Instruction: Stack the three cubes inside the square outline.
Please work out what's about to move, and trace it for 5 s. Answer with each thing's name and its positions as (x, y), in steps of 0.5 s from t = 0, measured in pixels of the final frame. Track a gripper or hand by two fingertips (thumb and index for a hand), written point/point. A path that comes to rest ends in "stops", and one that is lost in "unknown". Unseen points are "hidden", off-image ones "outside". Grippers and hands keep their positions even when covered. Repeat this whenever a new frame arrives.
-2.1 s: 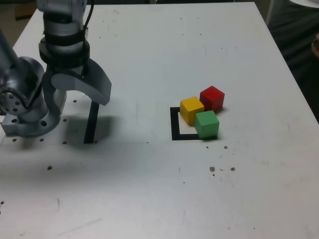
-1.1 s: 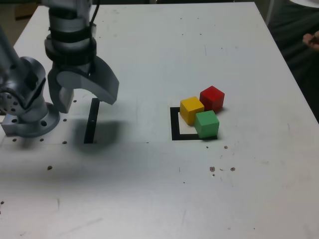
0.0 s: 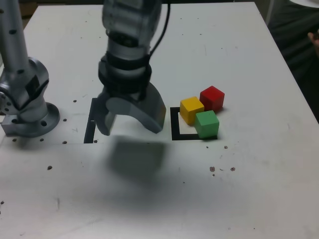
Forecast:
red cube: (212, 99) (212, 99) (212, 99) (212, 99) (212, 99) (213, 99) (214, 98) (215, 97) (217, 96) stops
yellow cube: (192, 111) (192, 111) (192, 111) (192, 110) (192, 110) hidden (186, 98) stops
green cube: (207, 124) (207, 124) (207, 124) (209, 124) (215, 122) (218, 122) (220, 122) stops
human hand: (309, 34)/(318, 31) (310, 33)/(318, 33) (310, 32)/(318, 33) (310, 32)/(318, 33) (311, 32)/(318, 33) (311, 32)/(318, 33) (311, 32)/(318, 33) (311, 31)/(318, 33) (311, 31)/(318, 33) (312, 30)/(318, 32) (313, 29)/(318, 27)
gripper: (156, 140)/(110, 127) (171, 150)/(126, 137) (177, 153)/(134, 139) (191, 151)/(148, 137) (196, 146)/(154, 133) (199, 137)/(158, 126) (201, 129)/(161, 120) (206, 124)/(166, 115) (198, 112)/(157, 105) (208, 98)/(165, 87) (223, 87)/(184, 69)

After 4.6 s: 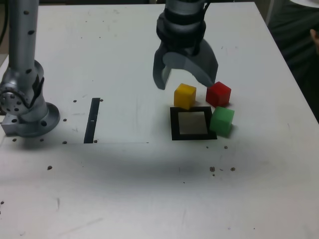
red cube: (218, 95) (218, 95) (218, 95) (218, 95) (218, 95) (218, 93) (214, 86) (206, 80) (182, 85) (173, 102) (179, 117)
human hand: (312, 30)/(318, 32) (313, 28)/(318, 25) (315, 26)/(317, 18) (315, 26)/(317, 18) (315, 27)/(316, 19) (314, 26)/(315, 19) (314, 27)/(315, 19) (314, 27)/(314, 20) (314, 28)/(314, 21) (315, 29)/(317, 22) (315, 30)/(318, 23)
gripper: (210, 95)/(168, 83) (224, 87)/(187, 67) (231, 90)/(199, 66) (238, 101)/(208, 78) (233, 113)/(211, 94) (225, 105)/(214, 96) (225, 104)/(214, 95) (216, 87)/(202, 80) (189, 89)/(174, 83) (181, 111)/(164, 106) (187, 128)/(171, 123)

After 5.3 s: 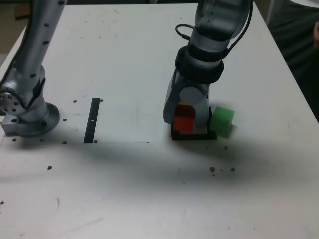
red cube: (184, 118) (191, 117) (191, 118) stops
yellow cube: (185, 97) (185, 97) (185, 97) (185, 97) (185, 97) (185, 97) (185, 97) (183, 96) (182, 95) (184, 90) (188, 84)
green cube: (222, 121) (223, 121) (226, 122) (229, 122) stops
gripper: (191, 126)/(175, 121) (216, 128)/(179, 117) (221, 125)/(180, 113) (213, 101)/(171, 92) (202, 100)/(164, 82) (203, 104)/(171, 84) (197, 100)/(178, 88) (190, 96)/(179, 90) (191, 96)/(180, 89) (193, 78)/(181, 72) (193, 77)/(180, 73)

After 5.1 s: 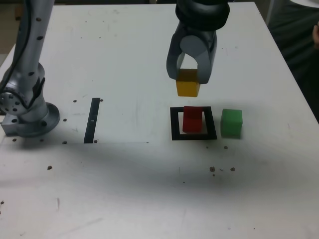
yellow cube: (188, 83) (190, 90) (191, 98) (192, 105) stops
human hand: (315, 28)/(318, 23) (312, 28)/(318, 24) (309, 28)/(317, 26) (307, 28)/(317, 27) (307, 28)/(317, 27) (308, 28)/(317, 27) (309, 28)/(317, 26) (310, 27)/(317, 25) (311, 27)/(318, 24) outside outside
gripper: (195, 80)/(182, 76) (198, 94)/(185, 90) (211, 103)/(184, 95) (221, 106)/(179, 93) (229, 84)/(185, 71) (258, 85)/(214, 67) (274, 96)/(230, 77) (269, 111)/(232, 84) (243, 115)/(223, 79) (242, 125)/(224, 87) (243, 134)/(226, 97)

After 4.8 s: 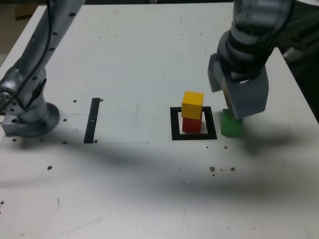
green cube: (231, 122) (231, 122) (230, 122) (228, 121) (229, 119) (226, 97) (212, 74) (192, 66) (190, 75) (192, 83) (194, 89)
gripper: (243, 129)/(225, 92) (243, 140)/(226, 105) (241, 140)/(228, 115) (238, 129)/(232, 117) (240, 127)/(234, 116) (242, 110)/(235, 98) (226, 78)/(219, 66) (202, 73)/(196, 61) (204, 86)/(197, 74) (206, 93)/(200, 82) (217, 117)/(198, 82)

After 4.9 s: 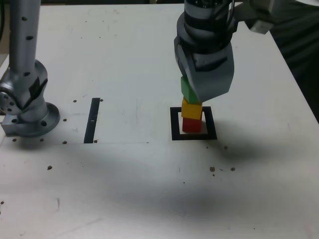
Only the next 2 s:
gripper: (217, 115)/(199, 82) (217, 118)/(197, 81) (211, 95)/(186, 59) (181, 81)/(145, 54) (146, 95)/(104, 74)

